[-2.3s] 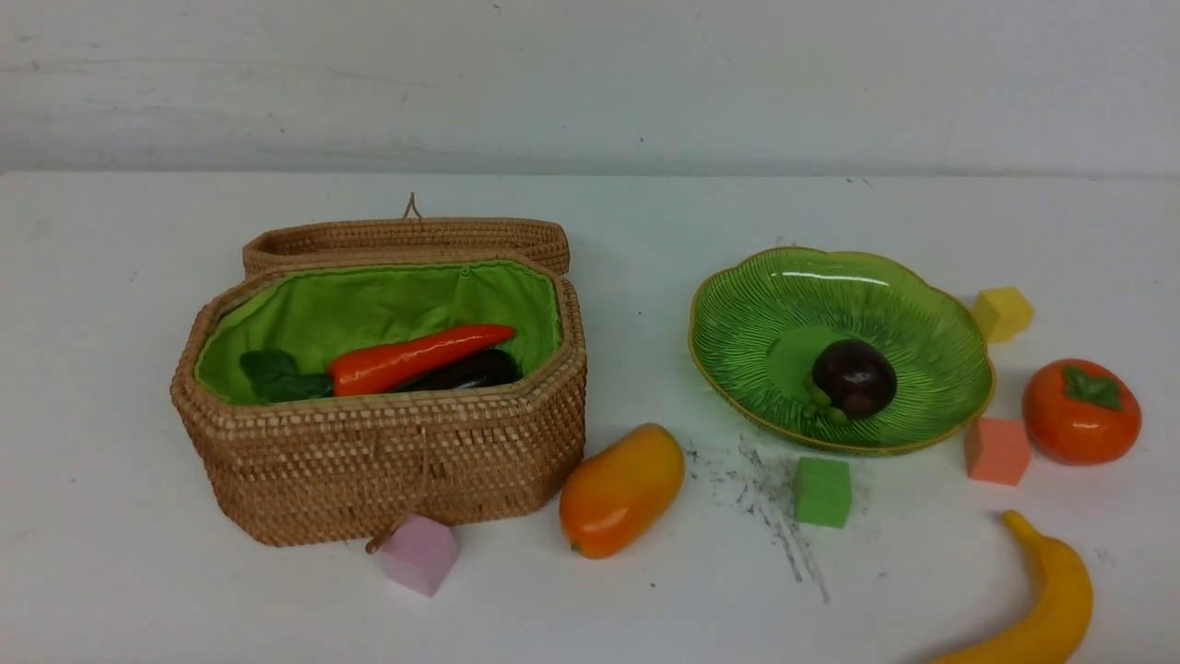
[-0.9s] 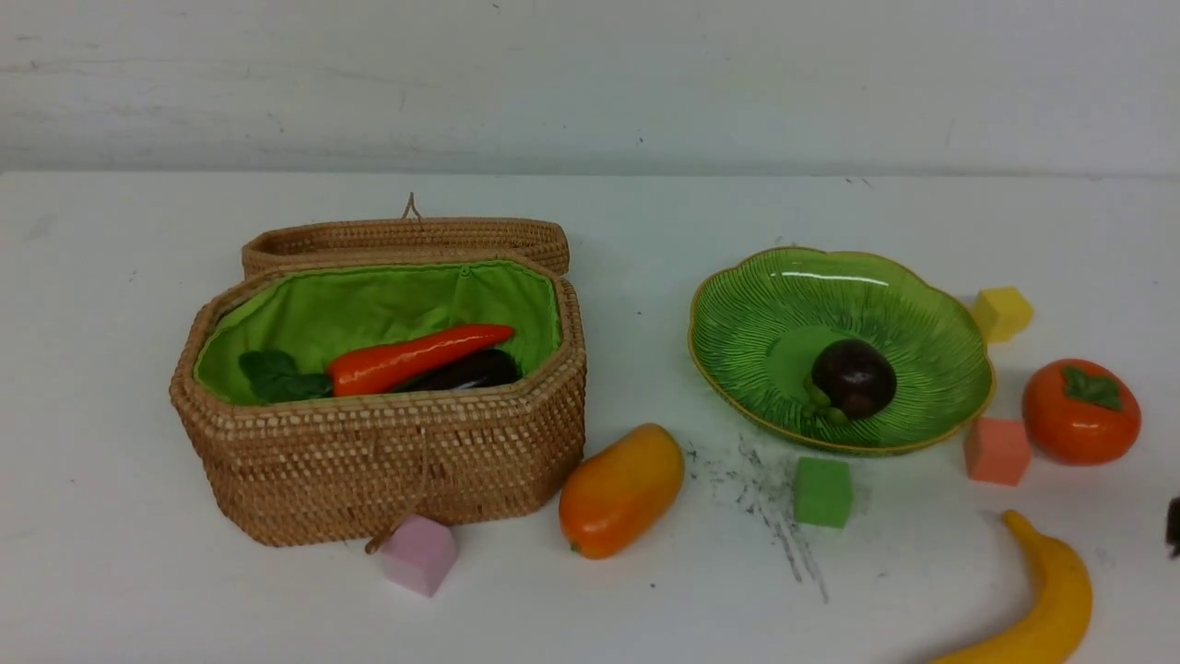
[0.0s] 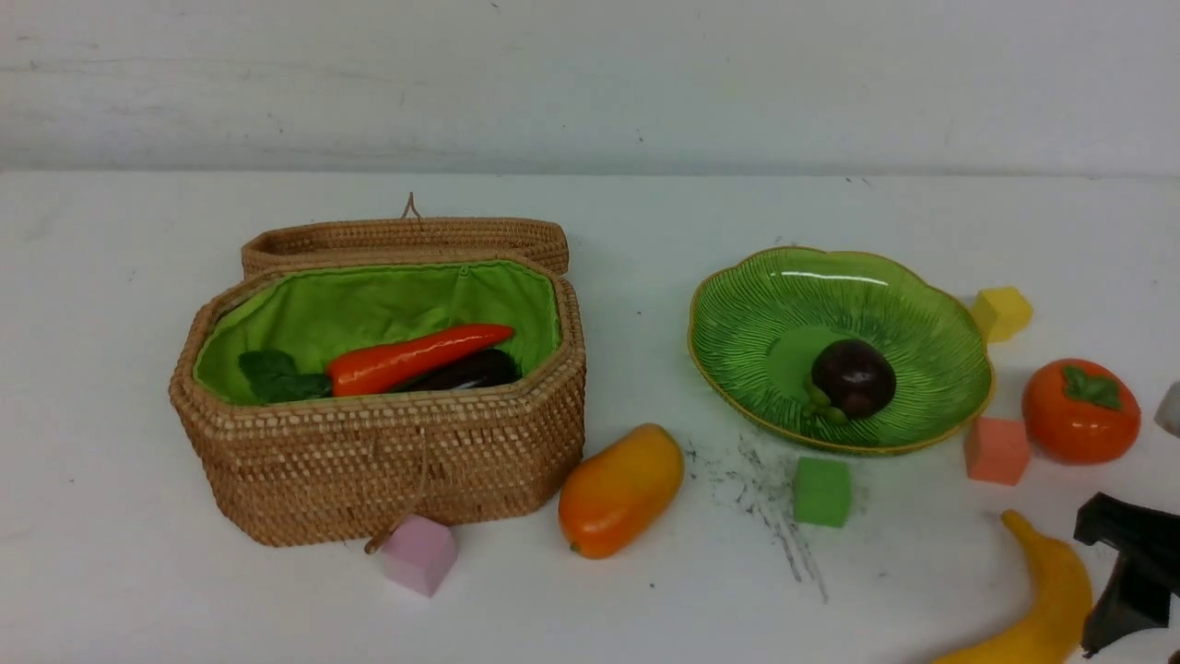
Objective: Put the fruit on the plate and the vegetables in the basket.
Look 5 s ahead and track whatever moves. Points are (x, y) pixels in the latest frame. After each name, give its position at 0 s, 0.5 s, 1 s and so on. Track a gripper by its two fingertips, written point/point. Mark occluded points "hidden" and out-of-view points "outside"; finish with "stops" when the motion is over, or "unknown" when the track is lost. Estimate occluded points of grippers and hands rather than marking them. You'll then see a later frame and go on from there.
yellow banana: (1047, 612) (1047, 612) (1047, 612) (1048, 614) (1054, 623) (1027, 456) (1040, 282) (993, 280) (928, 320) (889, 343) (889, 343)
dark purple mangosteen: (852, 380) (852, 380) (852, 380) (852, 380) (852, 380) (852, 380) (852, 380) (836, 374) (817, 367) (806, 363) (806, 363)
robot's right gripper: (1082, 633)/outside outside (1069, 570)/(1148, 631) (1035, 605)/(1109, 654) (1032, 623)/(1084, 655) (971, 451)/(1017, 473) (1039, 219)/(1089, 220) (892, 293)/(930, 285) (895, 300)/(971, 291) (1080, 299)/(1159, 322) (1086, 371)/(1150, 413)

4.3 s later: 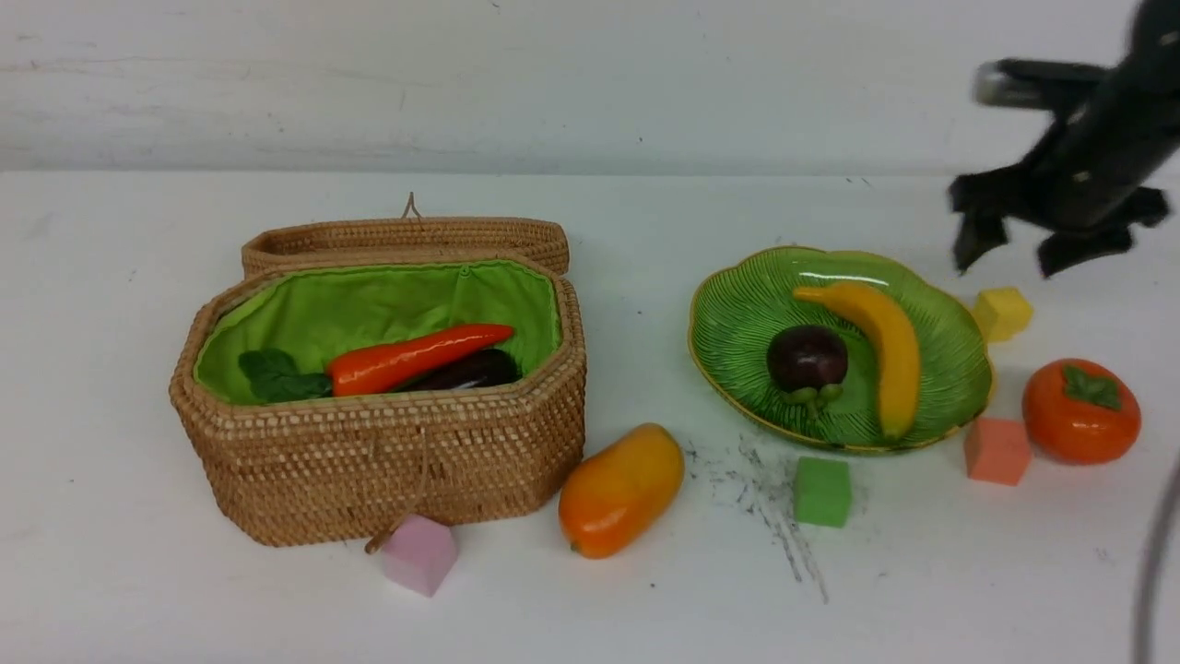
orange persimmon: (1080, 411) (1079, 410) (1015, 371) (856, 276) (698, 180) (603, 191) (716, 215) (759, 277) (764, 288) (774, 286) hidden
robot's right gripper: (957, 262)/(1037, 267) (1103, 380)/(1170, 424) (1064, 385)/(1124, 429) (1075, 356)/(1126, 391) (898, 73)/(936, 109) (500, 221)/(548, 232) (734, 215)/(776, 232) (753, 254)/(797, 267) (747, 247)/(807, 261) (717, 357)/(734, 302) (659, 517)/(618, 443)

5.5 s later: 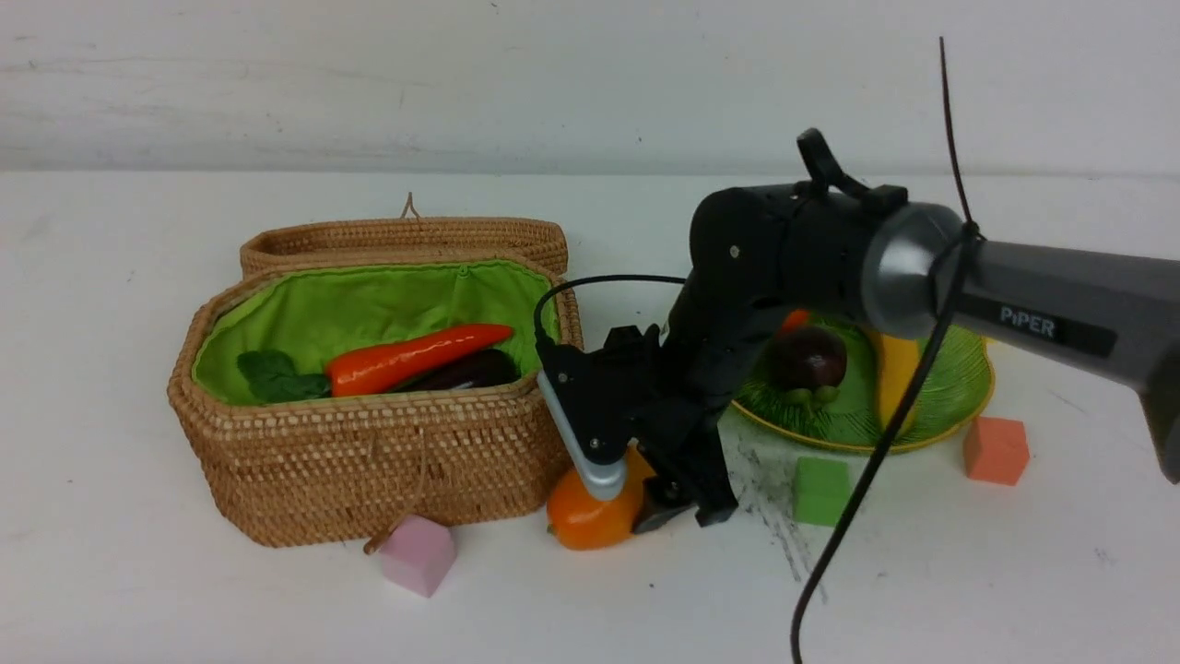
yellow-orange mango: (610, 487) (656, 489) (828, 348) (879, 314) (855, 344) stops
dark purple mangosteen: (806, 363) (806, 363) (806, 363) (793, 364) (775, 364) stops
robot's right gripper: (642, 529)/(605, 458) (681, 526)/(651, 457) (848, 281)/(905, 255) (852, 317)/(914, 316) (848, 277)/(926, 280) (1057, 189)/(1084, 187) outside outside outside outside outside

